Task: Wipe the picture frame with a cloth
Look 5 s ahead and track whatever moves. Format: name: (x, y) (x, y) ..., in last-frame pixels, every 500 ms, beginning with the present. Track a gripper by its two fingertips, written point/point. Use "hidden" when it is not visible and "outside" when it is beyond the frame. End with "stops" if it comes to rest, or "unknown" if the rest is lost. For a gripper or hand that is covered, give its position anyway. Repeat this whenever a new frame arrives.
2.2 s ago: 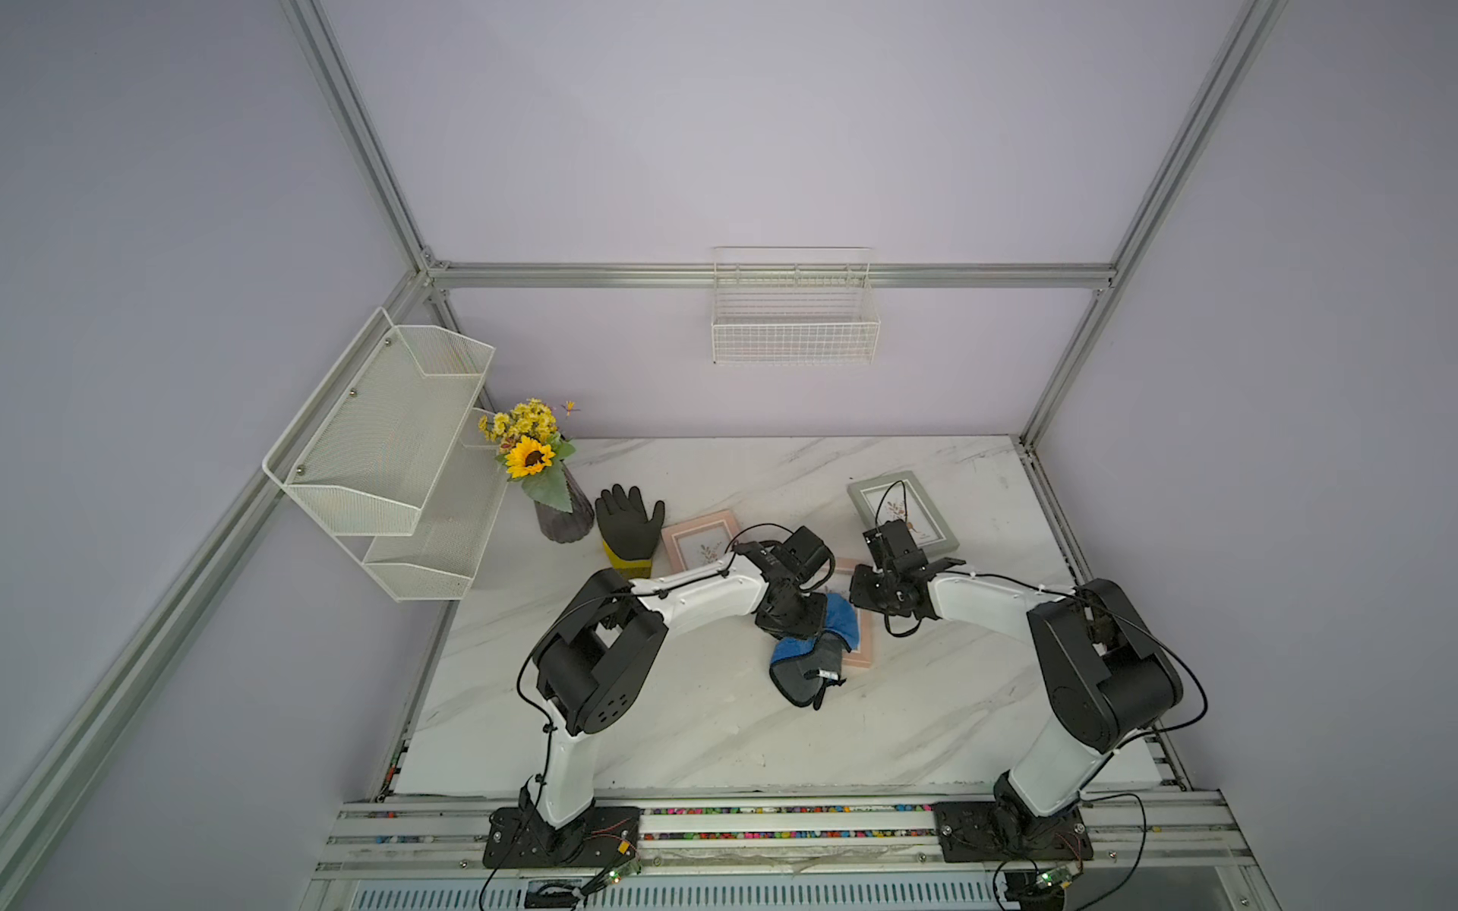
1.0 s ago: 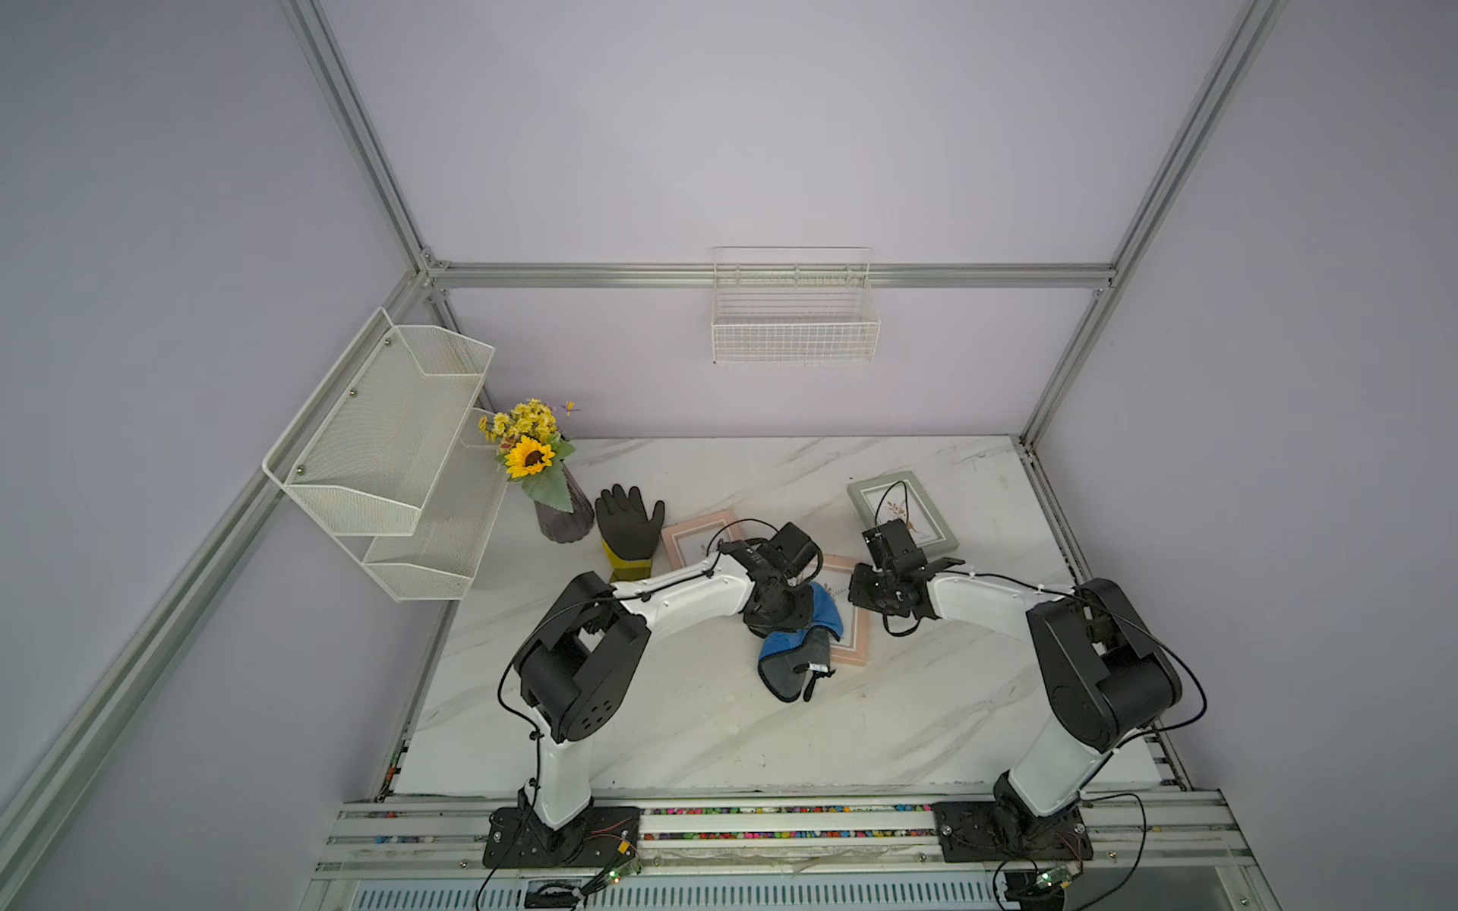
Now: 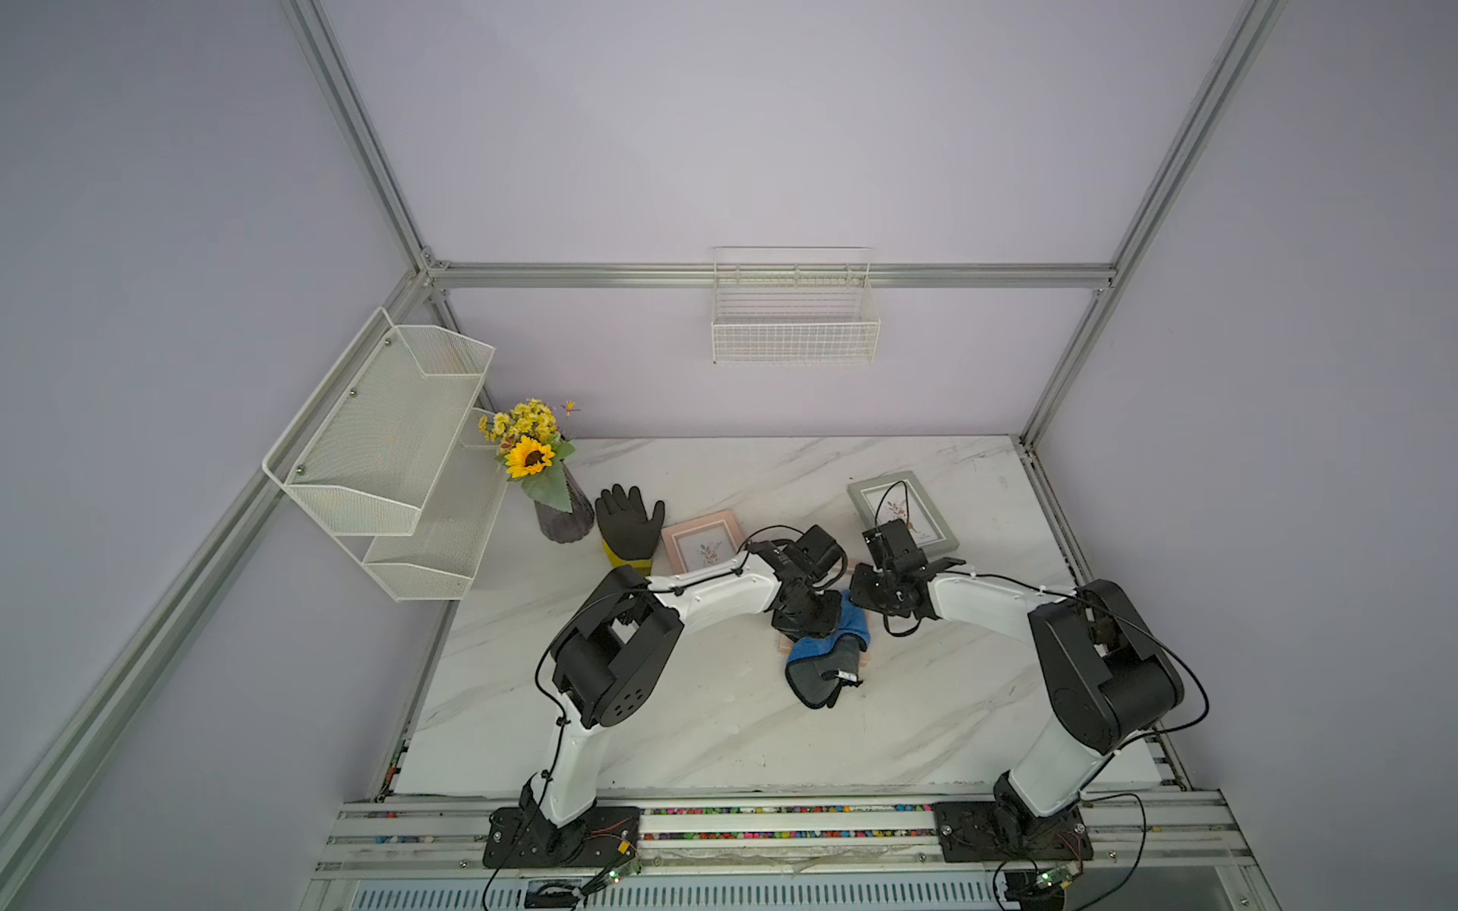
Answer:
blue and grey cloth: (827, 649) (797, 635) (816, 642) (827, 650) (814, 642) (813, 600) (801, 608) (774, 602) (766, 598) (769, 592) (795, 579)
pink picture frame: (831, 610) (820, 604) (828, 609) (831, 610) (826, 608) (825, 608) (825, 608) (823, 601) (812, 579) (803, 565) (802, 565)
robot's left gripper: (824, 631)/(827, 631) (793, 619)/(796, 619) (790, 613)/(793, 613) (832, 636)/(835, 637) (794, 615)/(797, 615) (815, 580)/(818, 581) (800, 578)/(804, 578) (771, 584)/(774, 585) (754, 586)/(758, 586) (762, 575)/(765, 575) (793, 559)/(796, 559)
robot's right gripper: (855, 591)/(869, 595) (854, 590)/(868, 594) (856, 589)/(870, 594) (858, 589)/(872, 593) (855, 589)/(868, 593) (856, 589)/(870, 594) (856, 589)/(870, 594) (850, 579)/(864, 583) (833, 552)/(846, 556) (819, 526)/(852, 535) (827, 540)/(858, 546)

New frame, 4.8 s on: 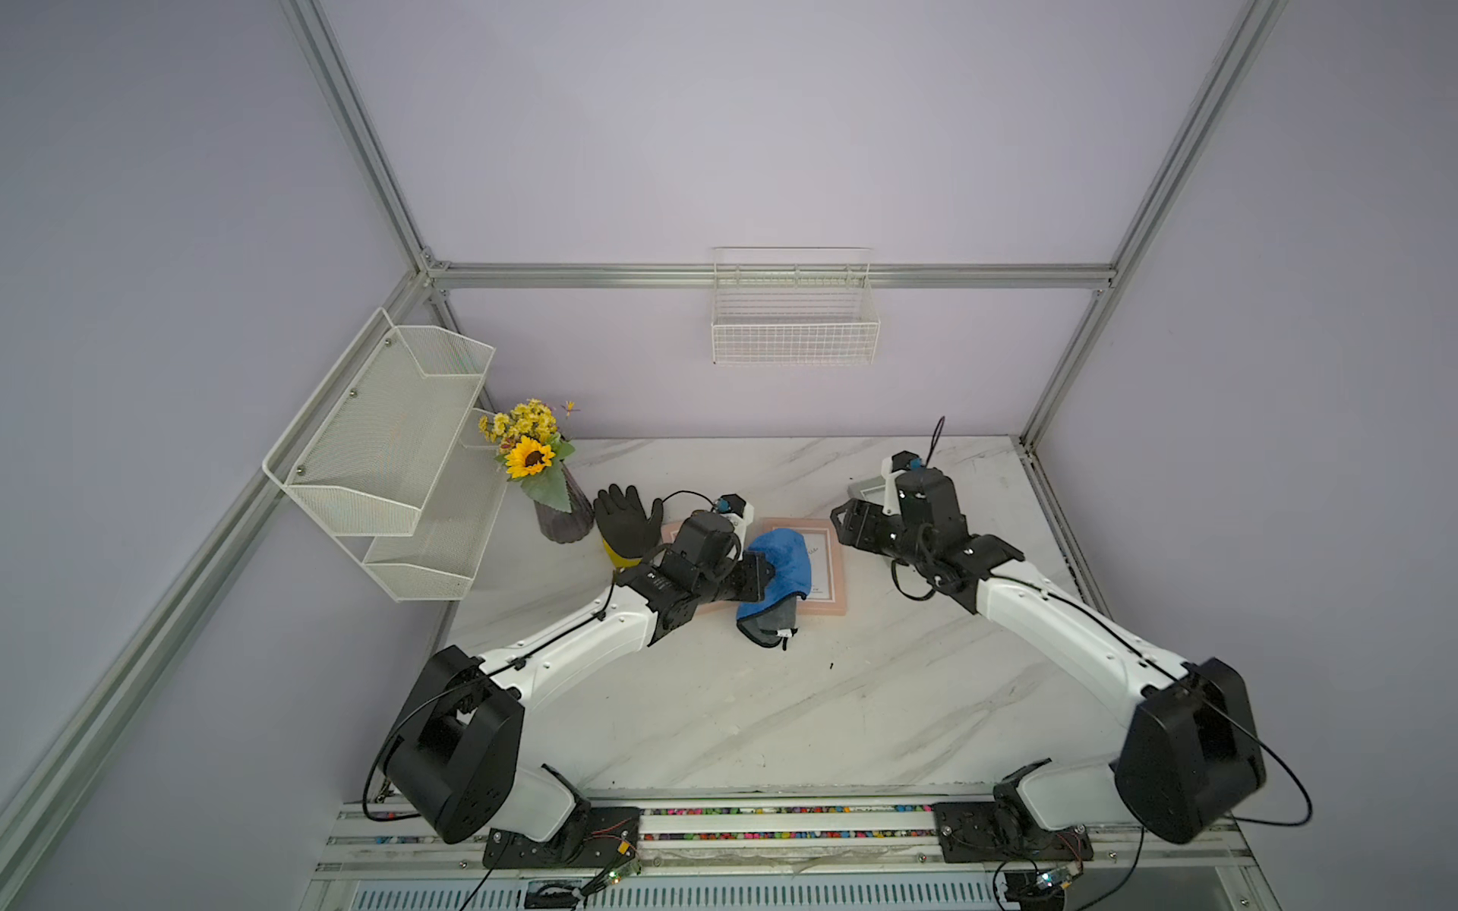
blue and grey cloth: (774, 585) (827, 569) (857, 553) (883, 538) (900, 549) (894, 585) (906, 606) (935, 598) (930, 629) (924, 635) (917, 635)
grey-green picture frame: (902, 517) (902, 517) (902, 517) (902, 517) (901, 521) (893, 546) (888, 580) (892, 588) (883, 595) (877, 594) (871, 591)
robot's left gripper: (770, 570)/(773, 570) (826, 556)/(828, 556) (841, 559)/(849, 559) (775, 554)/(812, 553) (754, 567)/(794, 565) (753, 567)/(793, 566) (821, 571)/(856, 572) (851, 608)/(885, 609) (847, 608)/(874, 609) (833, 602)/(853, 603) (832, 603)/(848, 604)
robot's right gripper: (830, 515)/(865, 524) (826, 559)/(852, 563) (849, 546)/(854, 547) (893, 505)/(900, 507) (898, 526)/(905, 528) (909, 567)/(916, 570) (910, 594)/(916, 597) (960, 556)/(967, 560) (944, 610)/(950, 614) (921, 588)/(929, 591) (913, 594)/(920, 596)

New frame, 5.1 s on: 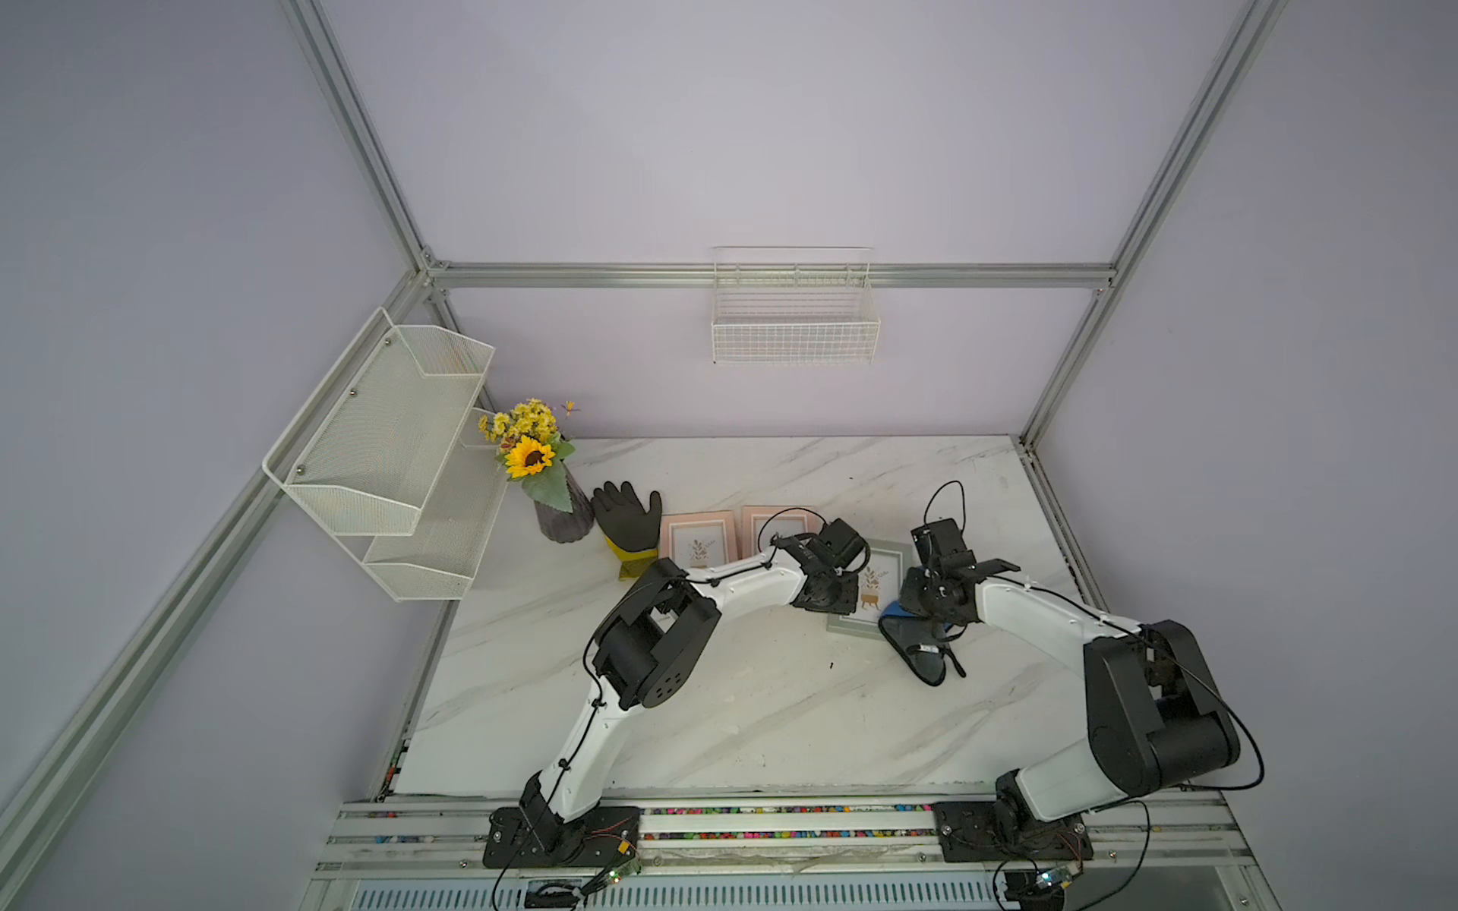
blue and grey cloth: (916, 635) (916, 614) (912, 609) (895, 583) (881, 584) (878, 585) (881, 598) (890, 605) (892, 615) (893, 627) (897, 636)
robot's right gripper: (913, 601)/(921, 604) (906, 558)/(913, 561) (906, 596)/(914, 598) (889, 548)/(896, 550) (859, 546)/(865, 549) (861, 549)/(868, 552) (863, 583)/(869, 586) (899, 572)/(906, 574) (883, 576)/(890, 579) (863, 600)/(870, 602) (888, 614)/(895, 616)

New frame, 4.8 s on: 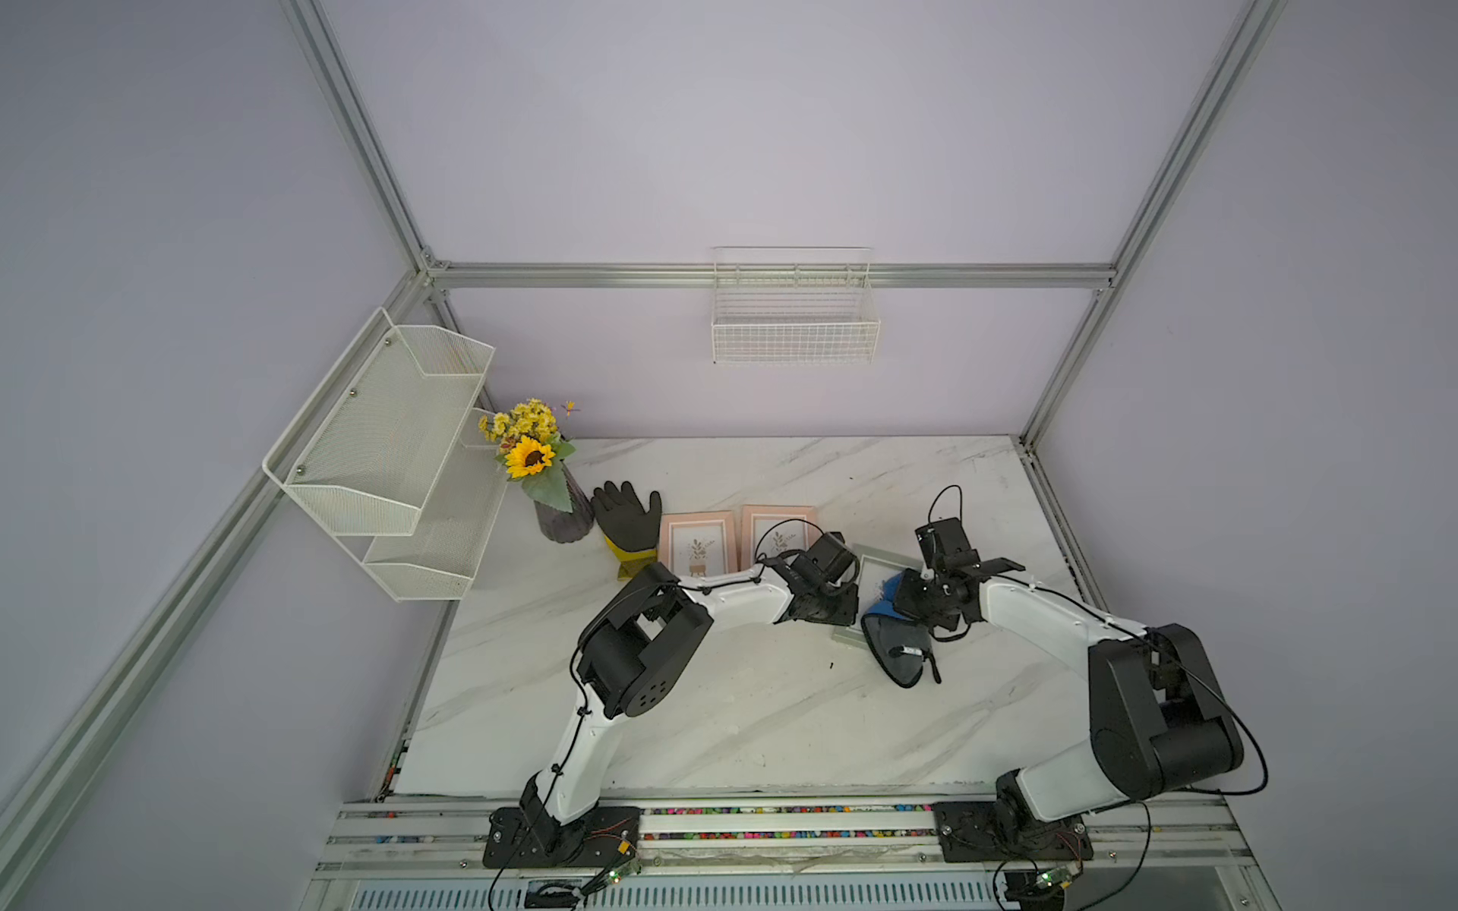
blue and grey cloth: (898, 631) (896, 645) (896, 658) (899, 668) (889, 668) (892, 665) (910, 665) (902, 632) (888, 605) (878, 623) (881, 597)
robot's right gripper: (901, 606)/(907, 609) (887, 618)/(894, 621) (877, 631)/(884, 634) (906, 647)/(913, 651) (871, 638)/(878, 641) (907, 645)/(914, 649) (909, 636)/(916, 641) (905, 602)/(912, 605) (890, 581)/(896, 584) (868, 603)/(875, 606) (883, 572)/(890, 575)

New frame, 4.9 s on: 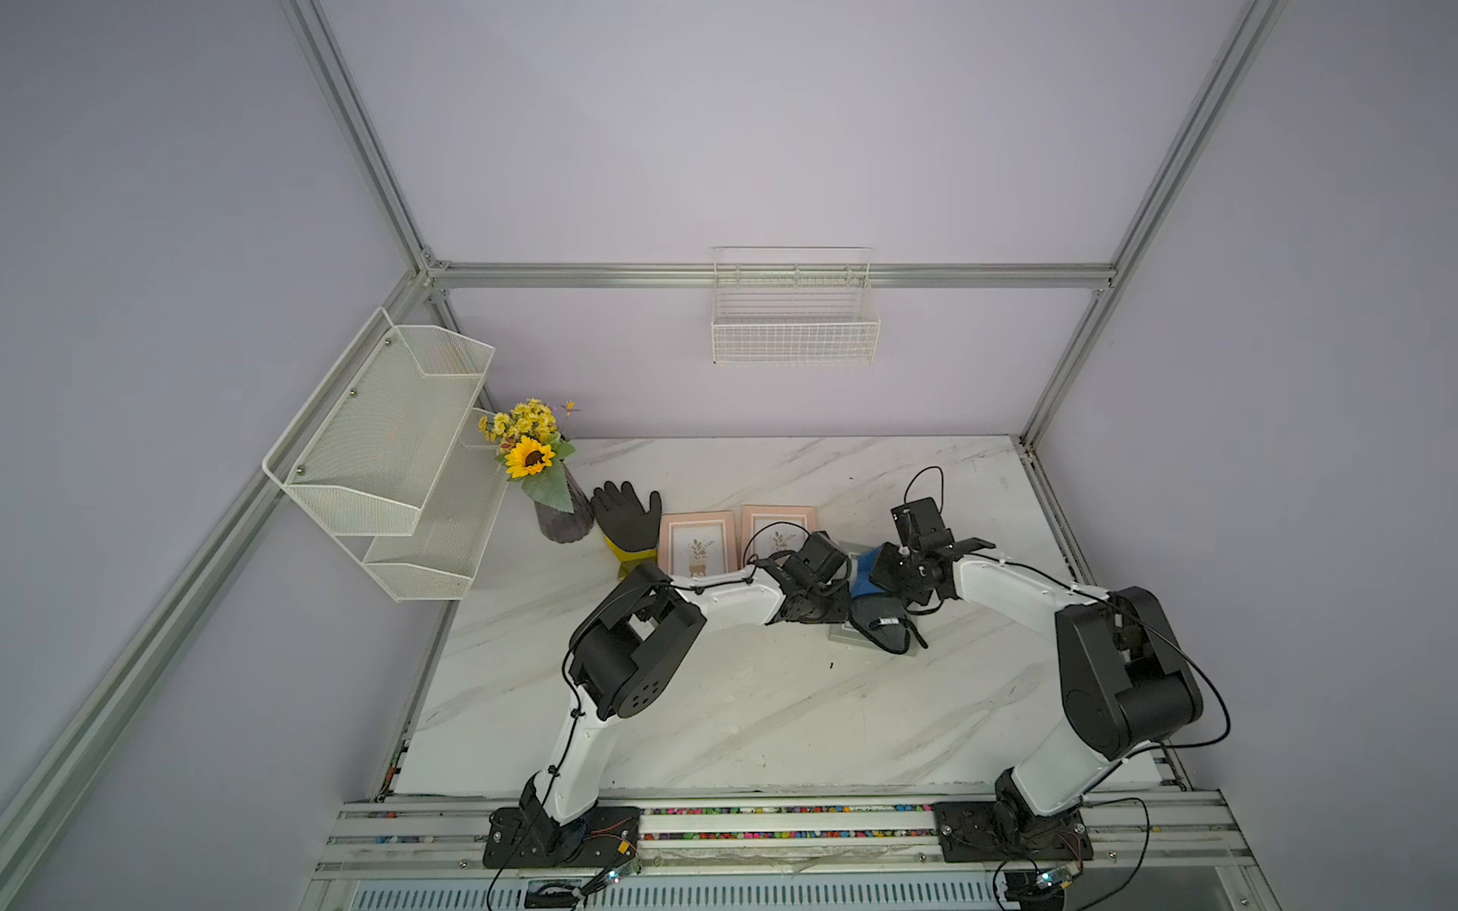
blue and grey cloth: (882, 599) (877, 589) (872, 580) (864, 575) (854, 573) (841, 577) (818, 602) (811, 610) (820, 597) (827, 591) (837, 593)
robot's left gripper: (832, 610)/(845, 609) (827, 599)/(850, 599) (795, 580)/(829, 583) (835, 566)/(859, 574) (848, 573)/(856, 576) (826, 568)/(829, 568) (804, 584)/(808, 584) (829, 600)/(832, 601) (840, 584)/(844, 584) (847, 602)/(850, 602) (861, 581)/(865, 581)
robot's right gripper: (878, 576)/(884, 579) (902, 550)/(908, 553) (880, 557)/(886, 559) (852, 556)/(856, 556) (842, 556)/(845, 557) (854, 556)/(880, 560) (883, 566)/(914, 580) (892, 603)/(919, 616) (899, 604)/(915, 611) stops

